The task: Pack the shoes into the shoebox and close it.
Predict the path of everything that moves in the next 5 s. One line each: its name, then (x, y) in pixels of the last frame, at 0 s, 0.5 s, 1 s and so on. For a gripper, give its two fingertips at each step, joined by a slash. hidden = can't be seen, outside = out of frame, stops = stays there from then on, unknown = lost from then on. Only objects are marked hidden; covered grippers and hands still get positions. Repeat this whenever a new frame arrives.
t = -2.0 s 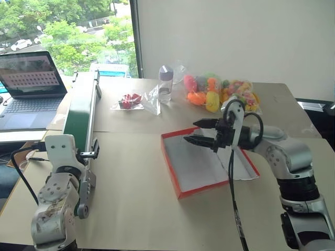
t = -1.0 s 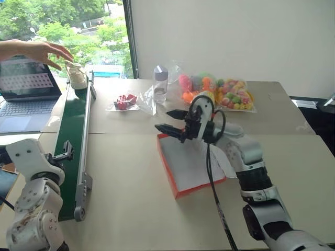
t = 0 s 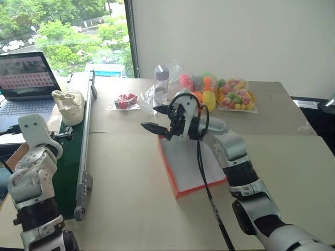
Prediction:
cream shoe with bow: (71, 107) (68, 120) (83, 108) (143, 71) (164, 77) (176, 83) (196, 109) (200, 150) (202, 159) (196, 163) (196, 163)
left gripper: (41, 133)/(70, 127) (57, 132)/(74, 130) (84, 117)/(95, 117) (140, 88)/(152, 88) (160, 94)/(172, 94) (153, 104)/(168, 109) (143, 118)/(160, 132) (147, 128)/(163, 143) (148, 128)/(163, 143) (146, 127)/(162, 142) (66, 129)/(98, 130)
right gripper: (141, 124)/(152, 108) (144, 123)/(156, 107) (150, 106)/(161, 95) (163, 62)/(169, 63) (168, 67)/(173, 68) (181, 71)/(184, 71) (197, 96)/(200, 94) (193, 138)/(196, 136) (189, 151)/(193, 148) (170, 130)/(173, 127) (145, 116)/(157, 102)

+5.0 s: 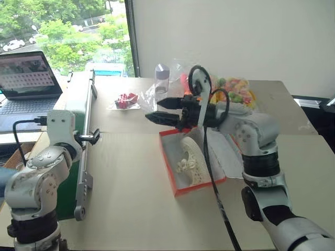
cream shoe with bow: hidden (54, 60) (75, 82) (70, 98) (66, 116) (63, 136) (65, 140) (106, 113) (154, 81) (165, 88) (172, 96)
left gripper: (66, 129)/(98, 130) (47, 138)/(76, 133) (42, 145)/(71, 138) (41, 134)/(70, 128) (42, 133)/(71, 128) (46, 135)/(72, 130) (59, 138)/(68, 136) (100, 112)/(108, 110) (150, 80)/(158, 78) (161, 86)/(169, 85) (169, 93)/(176, 92)
right gripper: (145, 116)/(157, 102) (136, 122)/(145, 108) (139, 131)/(149, 115) (143, 129)/(154, 114) (149, 132)/(160, 117) (149, 132)/(160, 117) (149, 133)/(160, 118) (163, 103)/(172, 94) (181, 64)/(188, 65) (180, 72)/(186, 73) (179, 80)/(183, 81)

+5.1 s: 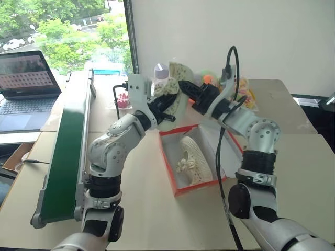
cream shoe with bow: (196, 163) (196, 163) (196, 163) (196, 163) (197, 163) (201, 163) (207, 165) (213, 167) (214, 166) stops
cream shoe with bow: (174, 97) (178, 112) (187, 151) (187, 155) (186, 157) (185, 162) (190, 165) (195, 167) (196, 167) (195, 164) (195, 162)
red shoebox with hinged lid: (204, 158) (204, 158) (204, 158) (204, 158) (203, 158) (202, 158) (207, 161) (212, 164) (213, 164) stops
left gripper: (170, 94)/(178, 94) (160, 99)/(175, 105) (164, 113)/(175, 122) (155, 118)/(166, 131) (152, 137)/(159, 152) (149, 150)/(154, 167) (152, 151)/(157, 169) (153, 150)/(157, 168) (158, 150)/(160, 168) (166, 151)/(166, 168) (174, 148)/(173, 166)
right gripper: (178, 82)/(183, 83) (182, 97)/(185, 96) (188, 136)/(192, 134) (188, 142)/(191, 140) (184, 143)/(187, 140) (182, 152)/(183, 145) (190, 163)/(181, 156) (192, 165)/(185, 158) (198, 157)/(197, 151) (211, 147)/(215, 142) (227, 154)/(236, 150)

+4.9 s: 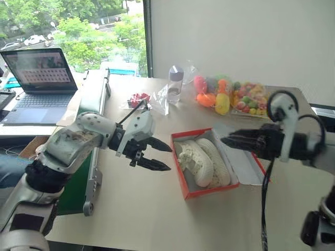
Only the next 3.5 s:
red shoebox with hinged lid: (214, 162) (213, 160) (213, 160) (217, 158) (224, 146) (208, 154) (201, 161) (199, 162)
left gripper: (172, 151)/(171, 169) (183, 138)/(181, 154) (169, 128)/(168, 144) (162, 133)/(161, 151) (162, 134)/(161, 151) (158, 133)/(158, 150) (154, 136)/(155, 153) (152, 139)/(153, 156)
right gripper: (220, 140)/(229, 134) (255, 213)/(262, 213) (236, 188)/(240, 188) (243, 175)/(248, 174) (269, 155)/(274, 154) (229, 139)/(234, 138) (196, 146)/(200, 145) (183, 163)/(187, 160)

